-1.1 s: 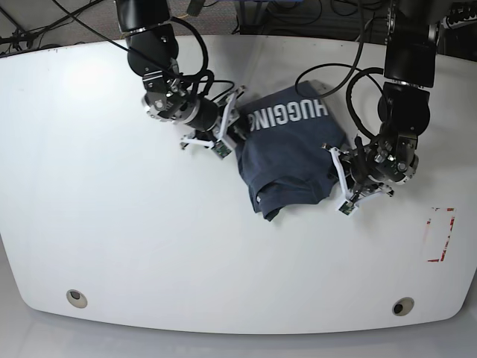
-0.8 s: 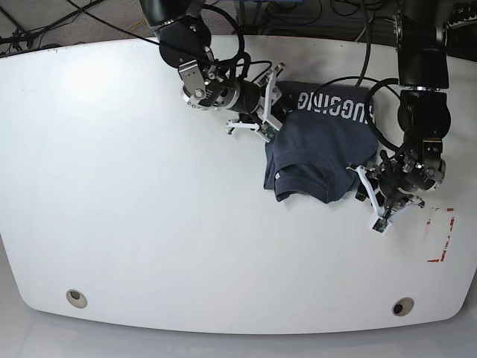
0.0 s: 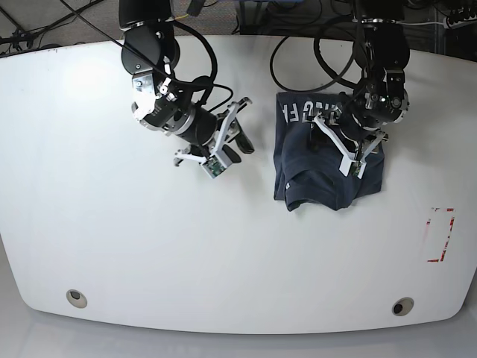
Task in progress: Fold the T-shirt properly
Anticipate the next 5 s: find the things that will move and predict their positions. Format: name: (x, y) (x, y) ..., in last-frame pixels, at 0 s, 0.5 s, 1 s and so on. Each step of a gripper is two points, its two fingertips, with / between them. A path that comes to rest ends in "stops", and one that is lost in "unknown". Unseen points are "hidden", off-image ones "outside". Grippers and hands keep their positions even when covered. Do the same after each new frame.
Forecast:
navy T-shirt with white lettering: (328, 150) (387, 152) (456, 140) (471, 131) stops
robot's left gripper: (342, 159)/(315, 154) (395, 156)/(371, 156) outside/(461, 133) outside/(457, 162) (429, 190)/(404, 191) (373, 142)/(347, 140) (356, 54)/(329, 50) (360, 5)/(336, 2) outside outside (340, 7)/(321, 6)
robot's right gripper: (248, 155)/(238, 162) (221, 158)/(211, 164) (220, 157)/(209, 164) (218, 162)/(207, 169) (191, 181)/(179, 189) (155, 145)/(144, 149) (132, 74)/(121, 78) (136, 5)/(126, 6) outside (167, 1)/(159, 1) (169, 7)/(160, 8)

